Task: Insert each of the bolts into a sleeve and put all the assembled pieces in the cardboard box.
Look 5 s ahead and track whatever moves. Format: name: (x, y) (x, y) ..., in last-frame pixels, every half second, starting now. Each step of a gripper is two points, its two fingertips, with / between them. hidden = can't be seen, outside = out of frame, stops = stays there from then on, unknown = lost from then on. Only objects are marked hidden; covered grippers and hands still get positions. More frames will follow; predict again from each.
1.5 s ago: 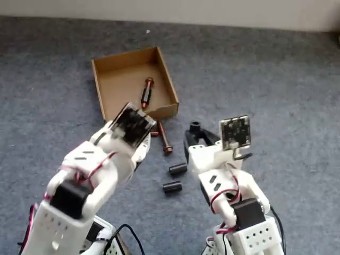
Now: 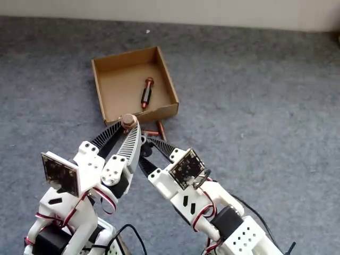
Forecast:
copper bolt: (133, 130) (134, 136) (135, 141) (151, 136) (150, 115) (136, 82) (145, 84) (150, 85) stops
black sleeve: (144, 146) (141, 146) (137, 146) (151, 138) (151, 117) (136, 82) (151, 89) (160, 92) stops
left gripper: (124, 122)/(138, 122) (125, 125)/(144, 128) (127, 127)/(151, 134) (118, 133)/(144, 143) (79, 135)/(96, 134) (74, 136)/(89, 133) stops
right gripper: (139, 154)/(148, 138) (137, 154)/(147, 136) (135, 155)/(145, 134) (143, 141)/(156, 125) (142, 120)/(156, 112) (129, 85)/(143, 79) (142, 94)/(157, 88) (161, 126)/(174, 118) (173, 168)/(181, 155) (174, 177)/(178, 163) (175, 175)/(177, 164)

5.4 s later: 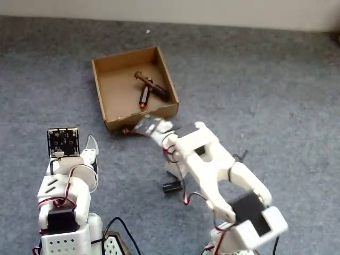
copper bolt: (140, 132) (140, 132) (140, 132) (140, 132) (140, 132) (140, 132) (140, 136) (131, 142) (123, 135) (118, 122) (125, 122)
black sleeve: hidden hidden hidden hidden hidden hidden hidden hidden (205, 143) (184, 146) (163, 154)
left gripper: (75, 137)/(90, 135) (88, 131)/(101, 130) (105, 126)/(120, 129) (113, 130)/(129, 131) (118, 132)/(135, 131) (119, 133)/(134, 128) (125, 132)/(134, 128) (121, 133)/(127, 130) (113, 122)/(121, 119) (107, 110)/(117, 107) (113, 111)/(125, 109)
right gripper: (176, 171)/(181, 160) (201, 146)/(211, 143) (214, 151)/(225, 151) (215, 152)/(226, 152) (216, 152)/(226, 152) (216, 152)/(226, 152) (216, 152)/(226, 152) (216, 152)/(226, 152) (201, 147)/(214, 145) (177, 149)/(191, 144) (156, 158)/(169, 149)

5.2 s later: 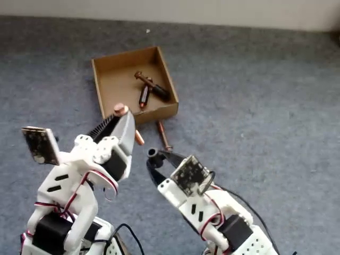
copper bolt: (130, 124) (142, 134) (148, 145) (169, 151) (176, 140) (142, 96) (137, 102) (115, 103) stops
black sleeve: (155, 158) (155, 160) (159, 158) (169, 151) (176, 139) (141, 94) (135, 98) (113, 99) stops
left gripper: (117, 113)/(129, 110) (130, 122)/(142, 120) (138, 135)/(150, 134) (137, 143)/(162, 146) (94, 131)/(98, 130) (83, 136)/(87, 136) (83, 132)/(87, 133) (74, 133)/(78, 133) (72, 133)/(76, 133) (71, 133)/(75, 133) (75, 133)/(79, 133)
right gripper: (148, 162)/(160, 151) (147, 163)/(159, 151) (152, 164)/(164, 149) (164, 158)/(173, 142) (169, 143)/(183, 136) (134, 98)/(148, 91) (129, 98)/(143, 94) (149, 117)/(165, 108) (161, 169)/(170, 157) (167, 192)/(173, 179) (177, 180)/(183, 171)

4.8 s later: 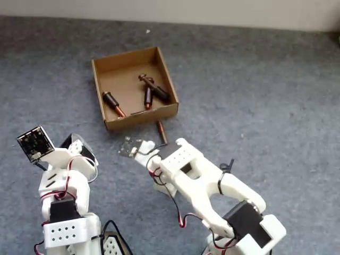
left gripper: (71, 133)/(75, 133) (80, 133)/(85, 133) (100, 135)/(105, 137) (126, 136)/(130, 142) (142, 130)/(142, 141) (160, 134)/(156, 147) (169, 141)/(164, 152) (176, 135)/(175, 143) (168, 128)/(166, 140) (167, 128)/(164, 142) (172, 131)/(169, 142)
right gripper: (167, 189)/(172, 178) (192, 166)/(200, 161) (218, 153)/(229, 152) (236, 154)/(247, 156) stops

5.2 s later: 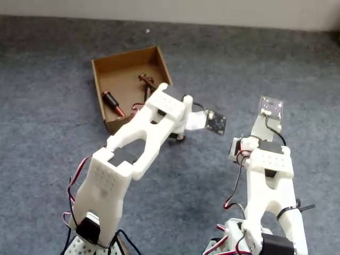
copper bolt: (168, 133) hidden hidden (155, 113) (140, 118) (138, 124) (139, 126) (141, 130) (148, 134) (171, 132) (157, 119)
black sleeve: hidden hidden (221, 136) (182, 140) (158, 148) (153, 146) (150, 153) (152, 146) (154, 143) (171, 133) (158, 122)
left gripper: (175, 132)/(172, 140) (171, 123)/(175, 130) (160, 104)/(169, 110) (150, 106)/(161, 109) (134, 110)/(148, 112) (131, 116)/(146, 117) (132, 117)/(147, 118) (133, 121)/(149, 122) (141, 125)/(155, 126) (133, 126)/(157, 134) (93, 133)/(115, 136)
right gripper: (238, 154)/(249, 156) (235, 148)/(247, 150) (213, 135)/(228, 134) (174, 140)/(188, 133) (149, 151)/(162, 139) (145, 153)/(157, 135) (143, 160)/(154, 142) (146, 155)/(155, 135) (149, 152)/(158, 131) (160, 131)/(176, 120) (148, 120)/(164, 112)

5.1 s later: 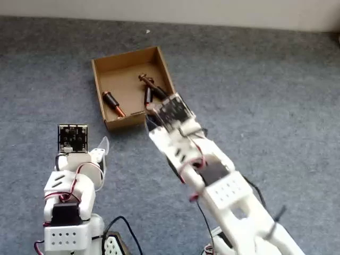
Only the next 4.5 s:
copper bolt: (155, 117) (138, 94) (127, 92) (118, 95) stops
black sleeve: (155, 120) (138, 96) (128, 96) (122, 101) stops
left gripper: (85, 134)/(106, 137) (82, 138)/(101, 141) (82, 138)/(101, 141) (83, 140)/(97, 142) (85, 143)/(91, 144) (89, 149)/(94, 151) (97, 163)/(102, 165) (104, 174)/(108, 176) stops
right gripper: (146, 117)/(161, 110) (131, 95)/(144, 88) (130, 90)/(146, 82) (153, 98)/(168, 90) (187, 121)/(194, 117) (203, 141)/(208, 139) (208, 163)/(213, 161) (211, 180)/(217, 179) stops

